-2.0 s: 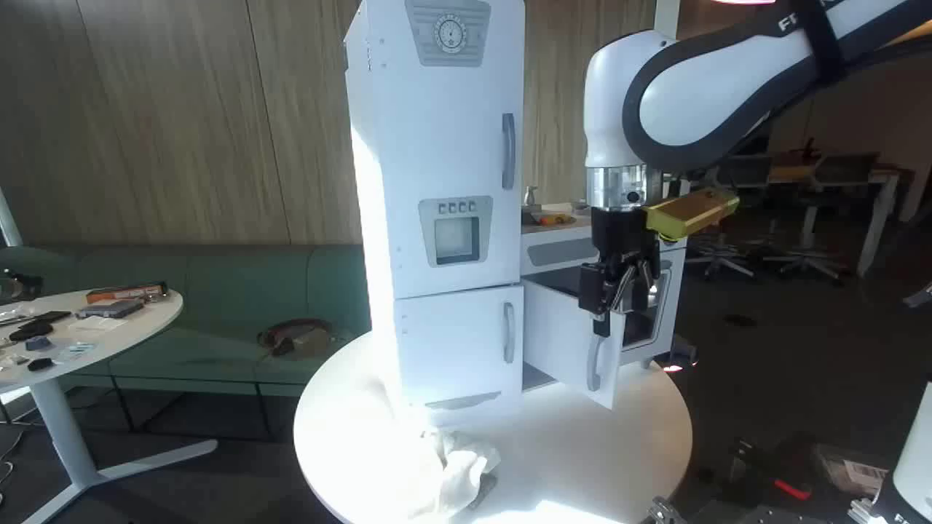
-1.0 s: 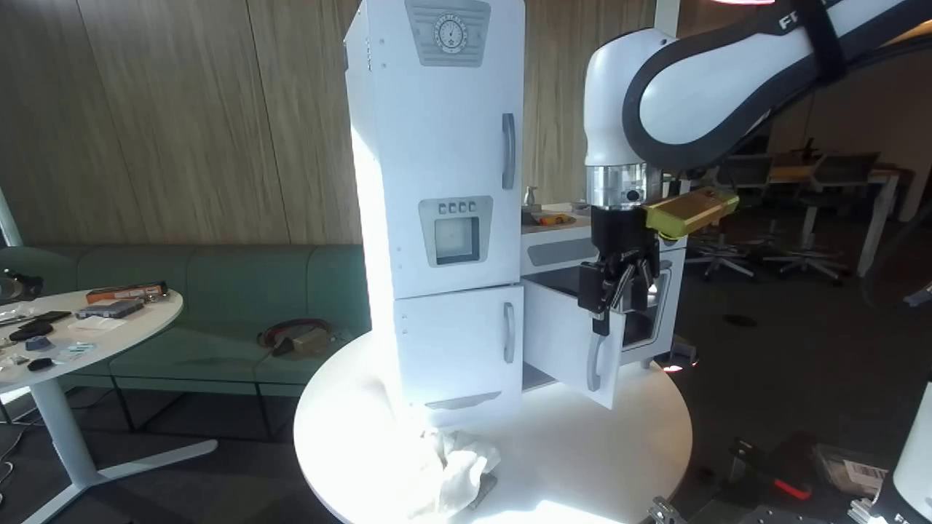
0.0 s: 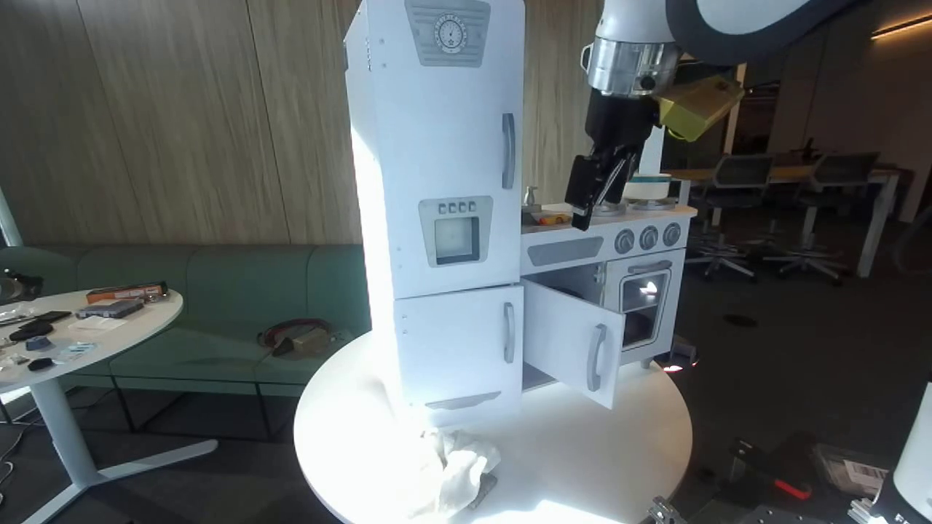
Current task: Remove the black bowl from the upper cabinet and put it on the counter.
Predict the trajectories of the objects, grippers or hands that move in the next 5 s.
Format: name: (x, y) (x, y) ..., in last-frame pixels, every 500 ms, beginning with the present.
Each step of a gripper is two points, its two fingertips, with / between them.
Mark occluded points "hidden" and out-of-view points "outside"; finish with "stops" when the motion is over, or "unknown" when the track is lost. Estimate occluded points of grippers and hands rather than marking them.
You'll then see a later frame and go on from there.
white toy fridge door with clock: (451, 148) (451, 148) (451, 148) (451, 148) (452, 149) (453, 150) (453, 151) (427, 155) (392, 159) (355, 161) (339, 162)
gripper: (610, 202)/(581, 228) (585, 140)/(557, 164) (566, 140)/(542, 160) (536, 145)/(519, 164) (519, 144)/(504, 163) (519, 149)/(506, 169) (532, 169)/(520, 192) (527, 200)/(526, 229) (575, 194)/(570, 223) (600, 209)/(592, 237) (592, 200)/(578, 225)

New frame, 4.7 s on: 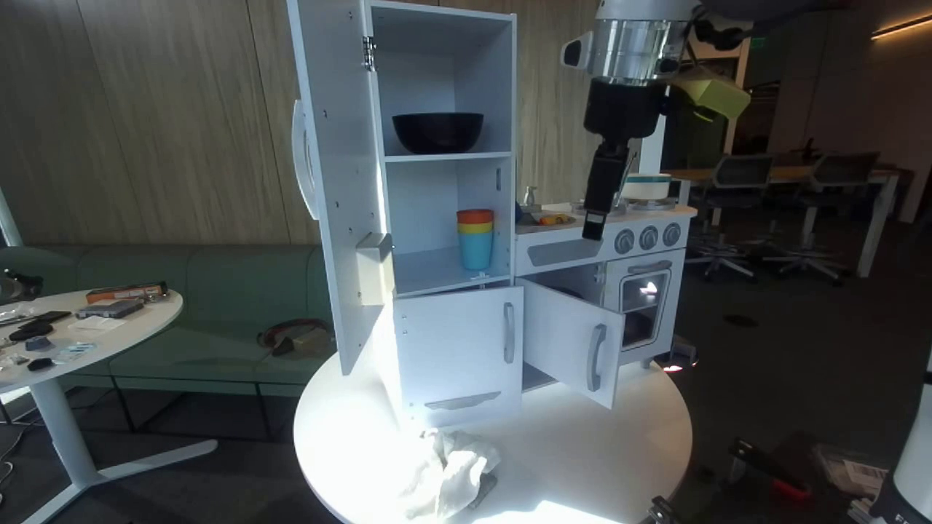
white toy fridge door with clock: (342, 162) (337, 162) (342, 162) (348, 162) (355, 162) (366, 162) (381, 161) (398, 160) (413, 158) (426, 157) (432, 156)
gripper: (600, 210)/(592, 238) (568, 163)/(540, 180) (517, 96)/(465, 94) (499, 82)/(442, 73) (488, 101)/(433, 85) (479, 136)/(431, 106) (492, 113)/(453, 70) (494, 112)/(458, 70) (485, 136)/(450, 100) (477, 131)/(449, 106) (463, 131)/(456, 125)

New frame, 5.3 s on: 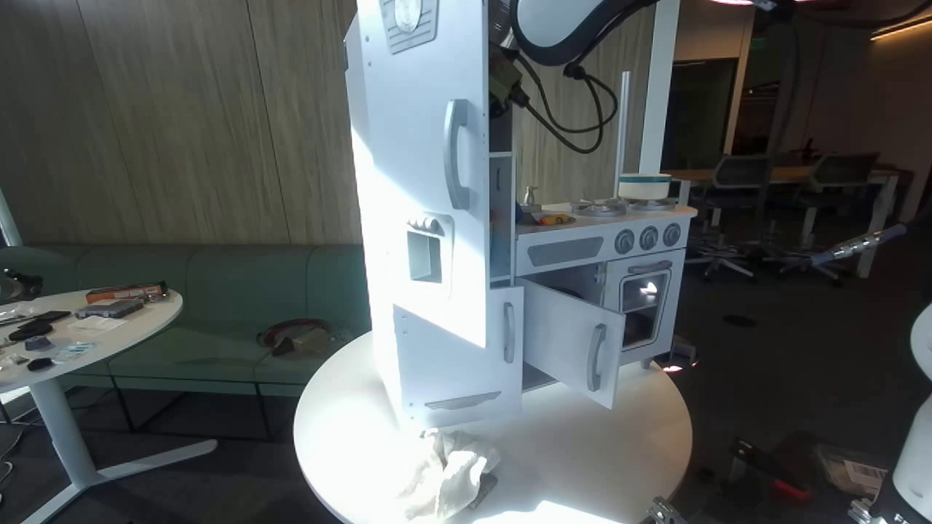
white toy fridge door with clock: (430, 156) (419, 157) (377, 157) (333, 157) (288, 157) (312, 160) (391, 160) (442, 154) (450, 151) stops
black bowl: hidden hidden hidden hidden (405, 124) (450, 150) (522, 169) (581, 162) (591, 161) stops
gripper: (456, 129)/(455, 127) (458, 129)/(456, 127) (461, 127)/(459, 126) (468, 126)/(466, 124) (460, 138)/(458, 137) (503, 166)/(500, 164) (574, 184)/(571, 183) (632, 176)/(629, 175) (645, 163)/(643, 161) (624, 169)/(622, 168) (623, 175)/(622, 174)

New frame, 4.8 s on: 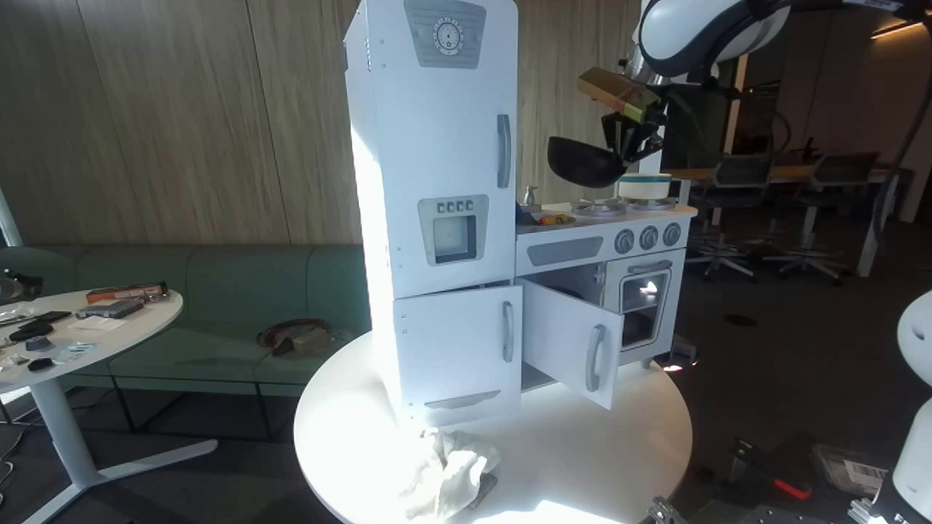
black bowl: (587, 163) (590, 169) (593, 174) (596, 179) (594, 177) (592, 171) (589, 170) (587, 169) (584, 169) (599, 180) (617, 187)
gripper: (619, 174)/(617, 173) (632, 175)/(630, 174) (631, 187)/(629, 186) (624, 184)/(622, 183) (622, 182)/(621, 181) (615, 176)/(614, 175) (613, 176)/(612, 175) (603, 169)/(602, 168) (609, 177)/(608, 176) (627, 186)/(625, 186) (650, 185)/(649, 185)

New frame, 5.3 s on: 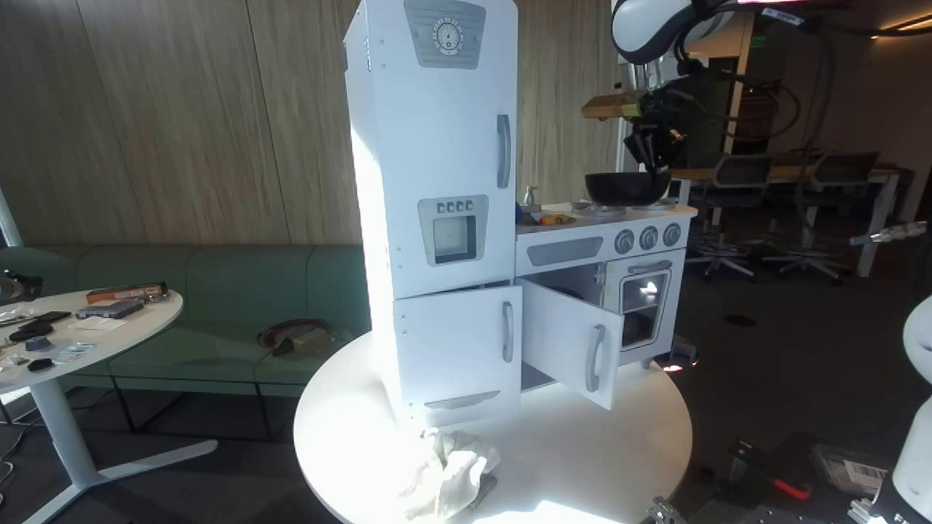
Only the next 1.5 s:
black bowl: (628, 188) (623, 187) (616, 190) (610, 195)
gripper: (659, 184)/(658, 183) (660, 180)/(659, 180) (651, 176)/(649, 176) (652, 173)/(636, 171)

